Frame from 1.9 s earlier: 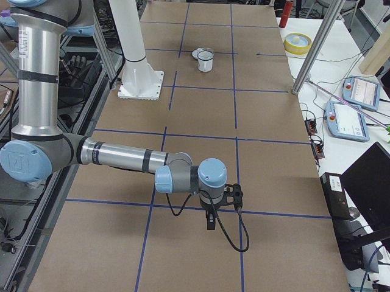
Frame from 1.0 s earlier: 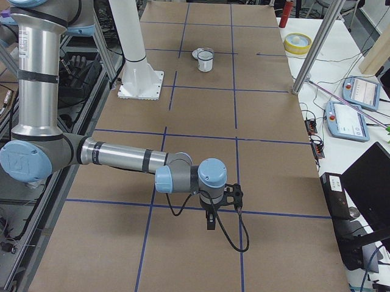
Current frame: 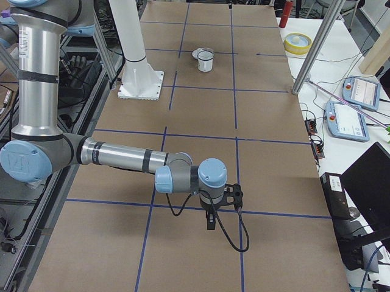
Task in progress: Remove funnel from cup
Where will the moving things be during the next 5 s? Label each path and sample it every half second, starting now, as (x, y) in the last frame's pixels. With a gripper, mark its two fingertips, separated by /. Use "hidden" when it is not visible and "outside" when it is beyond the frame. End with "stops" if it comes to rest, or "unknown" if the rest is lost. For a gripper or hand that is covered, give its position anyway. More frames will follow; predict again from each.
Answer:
clear funnel: (206, 54) (206, 54) (206, 54) (206, 54) (206, 54) (205, 50) (209, 48) (224, 51) (240, 54) (249, 56) (251, 59)
robot's left gripper: (234, 8)/(230, 12) (221, 32)/(220, 37) (208, 48)/(209, 54) (206, 55)/(207, 61) (207, 60)/(207, 65) (207, 61)/(207, 61) (207, 50)/(207, 50) (224, 48)/(224, 48) (246, 51)/(246, 51) (256, 57)/(256, 56) (257, 58)/(258, 58)

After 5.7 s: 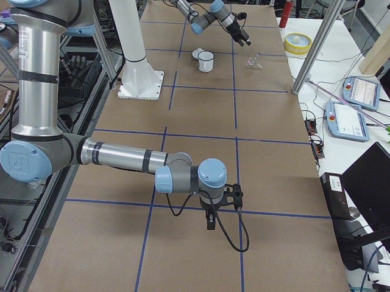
white lid with knob: (199, 54) (199, 54) (199, 54) (199, 54) (199, 54) (199, 54) (199, 54) (199, 54) (201, 51) (206, 43) (210, 39)
robot's left gripper: (242, 48)/(248, 48) (227, 31)/(227, 34) (217, 30)/(213, 35) (207, 42)/(204, 49) (203, 48)/(199, 54) (202, 50)/(199, 56) (202, 51)/(199, 56) (201, 53)/(199, 55) (202, 49)/(201, 51) (209, 35)/(208, 37) (212, 39)/(212, 42)

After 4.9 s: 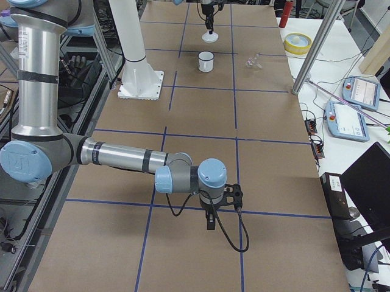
white lid with knob: (210, 37) (209, 43) (207, 48) (206, 53) stops
robot's left gripper: (212, 36)/(212, 39) (209, 47)/(209, 49) (208, 51)/(208, 53) (208, 52)/(207, 54) (207, 52)/(206, 55) (207, 52)/(206, 55) (207, 50)/(206, 55) (217, 39)/(212, 46) (225, 16)/(220, 21) (223, 2)/(219, 7) outside

